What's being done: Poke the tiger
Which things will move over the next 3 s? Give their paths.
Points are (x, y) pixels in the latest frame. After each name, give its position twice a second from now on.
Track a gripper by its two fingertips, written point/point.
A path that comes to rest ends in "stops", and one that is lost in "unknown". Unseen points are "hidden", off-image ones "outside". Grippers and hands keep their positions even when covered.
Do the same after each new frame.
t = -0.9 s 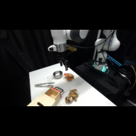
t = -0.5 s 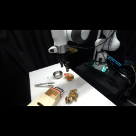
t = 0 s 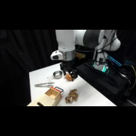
robot gripper: (65, 75)/(72, 81) (66, 86)/(69, 88) (69, 92)/(71, 93) (71, 96)/(72, 97) (71, 96)/(72, 97) (71, 93)/(72, 94) (70, 86)/(74, 88)

